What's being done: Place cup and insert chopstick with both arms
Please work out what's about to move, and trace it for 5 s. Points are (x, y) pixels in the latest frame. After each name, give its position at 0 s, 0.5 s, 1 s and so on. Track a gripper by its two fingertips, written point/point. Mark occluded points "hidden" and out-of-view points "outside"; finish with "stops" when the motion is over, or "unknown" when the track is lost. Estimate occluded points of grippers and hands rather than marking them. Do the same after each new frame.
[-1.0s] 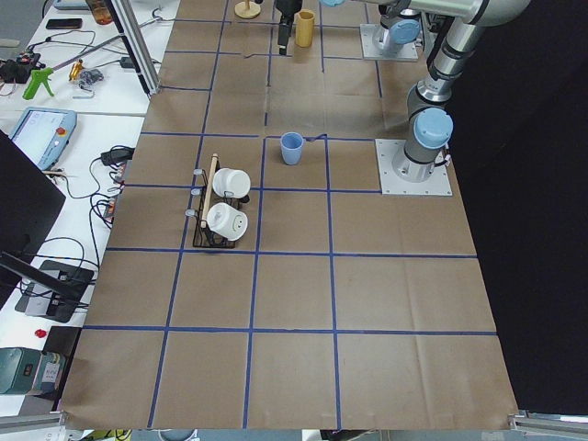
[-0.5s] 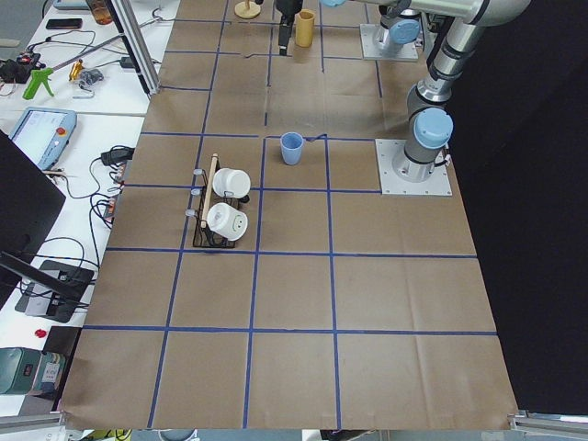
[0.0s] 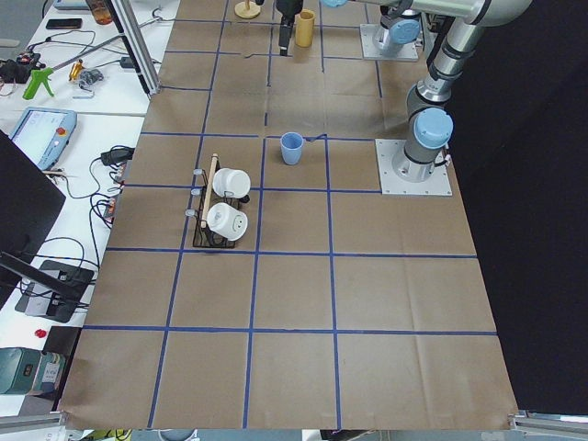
light blue cup: (291, 148) (291, 148) (291, 148) (289, 147) (287, 146) (285, 144) (278, 119) (270, 90) (268, 80) stops
right gripper: (283, 56)/(284, 52) (284, 77)/(285, 72) (286, 98)/(286, 92) (285, 110)/(285, 105) (285, 121)/(285, 116) (285, 132)/(285, 128) (278, 108)/(278, 104) (270, 80)/(270, 76) (267, 69)/(267, 66) (267, 66)/(267, 61) (270, 62)/(270, 57)

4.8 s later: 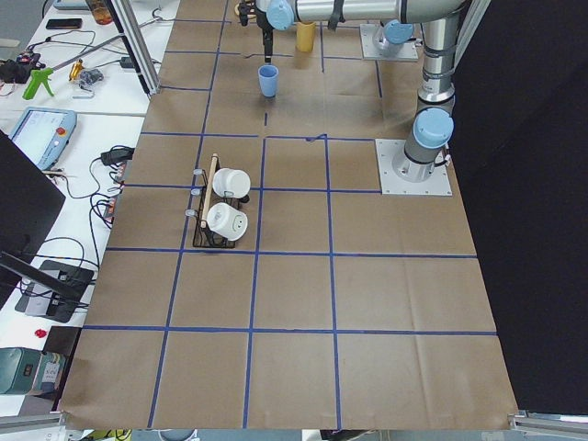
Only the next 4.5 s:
pink chopstick: hidden hidden hidden (264, 29) (255, 42) (258, 51) (259, 57) (259, 62) stops
right gripper: (267, 63)/(267, 59) (273, 59)/(273, 55) (278, 58)/(278, 54) (279, 63)/(279, 58) stops
left gripper: outside outside outside (253, 7)/(255, 5) (242, 18)/(244, 16) (244, 26)/(246, 24) (245, 19)/(247, 17) (245, 11)/(247, 9) (245, 5)/(247, 2) outside

